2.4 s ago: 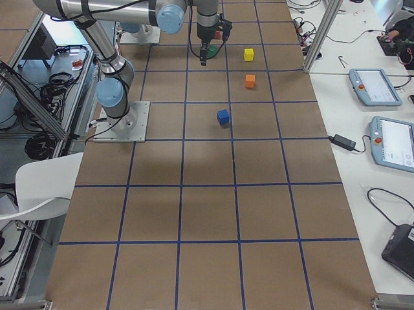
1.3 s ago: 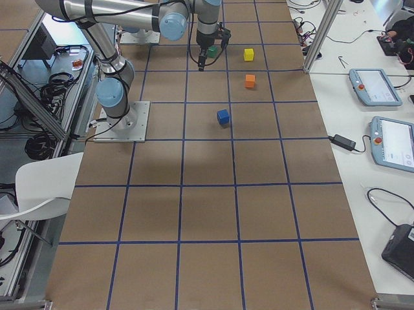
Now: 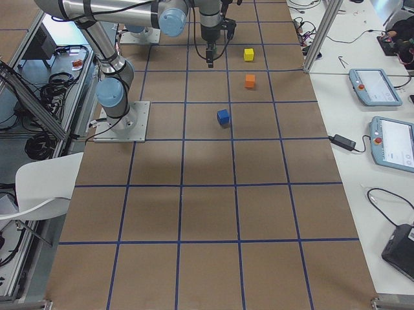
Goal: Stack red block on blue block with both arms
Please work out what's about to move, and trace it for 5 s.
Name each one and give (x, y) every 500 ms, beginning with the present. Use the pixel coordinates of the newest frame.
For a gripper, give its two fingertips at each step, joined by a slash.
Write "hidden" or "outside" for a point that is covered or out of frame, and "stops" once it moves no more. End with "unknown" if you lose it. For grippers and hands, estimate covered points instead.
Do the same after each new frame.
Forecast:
red block: hidden hidden hidden hidden (225, 34) (225, 54) (227, 65) (229, 67) stops
robot's left gripper: (224, 16)/(221, 24) (218, 25)/(215, 32) (217, 30)/(215, 36) (219, 29)/(218, 33) (226, 31)/(225, 36) (225, 51)/(225, 57) (227, 62)/(228, 68) (230, 61)/(230, 68) (232, 47)/(232, 56) (229, 17)/(226, 25) outside/(216, 3)
robot's right gripper: (213, 54)/(211, 67) (216, 51)/(215, 65) (214, 49)/(214, 63) (213, 49)/(213, 63) (214, 49)/(214, 63) (214, 50)/(214, 64) (214, 51)/(213, 65) (209, 54)/(209, 67) (206, 56)/(207, 69) (221, 57)/(222, 69) (230, 56)/(232, 68)

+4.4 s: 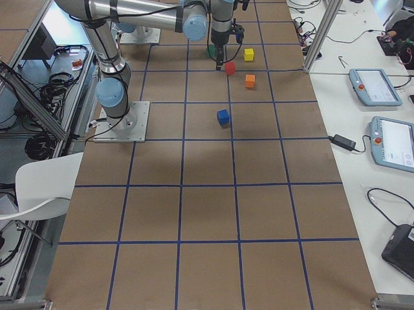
red block: (230, 68) (230, 68) (230, 68) (230, 68) (230, 68) (230, 68) (230, 69) (230, 78) (231, 88) (231, 97) (228, 106)
robot's left gripper: (230, 27)/(228, 35) (222, 0)/(219, 8) outside outside outside outside outside stops
robot's right gripper: (216, 57)/(217, 69) (228, 56)/(230, 68) (232, 56)/(235, 67) (232, 58)/(235, 69) (231, 60)/(234, 71) (230, 63)/(232, 72) (231, 63)/(232, 70) (234, 67)/(235, 74) (235, 80)/(236, 87) (231, 96)/(233, 104) (228, 105)/(232, 112)

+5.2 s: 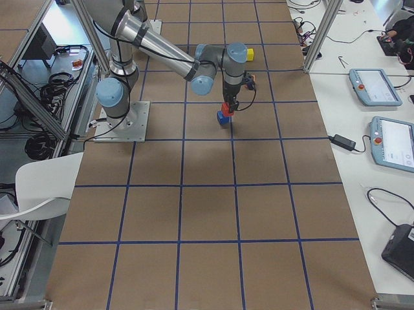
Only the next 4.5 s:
robot's right gripper: (227, 105)/(231, 113) (224, 105)/(227, 113) (223, 106)/(227, 114) (223, 107)/(227, 115) (223, 106)/(227, 115) (223, 104)/(228, 116) (223, 96)/(227, 109) (221, 72)/(224, 87) (219, 51)/(221, 64) (221, 49)/(222, 62)

